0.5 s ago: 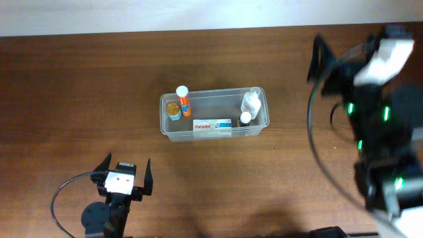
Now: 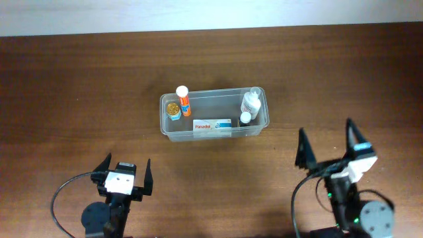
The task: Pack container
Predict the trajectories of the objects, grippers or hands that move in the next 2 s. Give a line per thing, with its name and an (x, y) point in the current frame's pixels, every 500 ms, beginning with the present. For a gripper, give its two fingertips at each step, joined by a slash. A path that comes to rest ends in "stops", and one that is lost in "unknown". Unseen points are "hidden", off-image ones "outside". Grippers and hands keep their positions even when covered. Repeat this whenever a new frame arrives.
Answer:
robot's right gripper: (302, 129)/(342, 121) (288, 144)/(322, 136) (284, 149)/(317, 142) stops

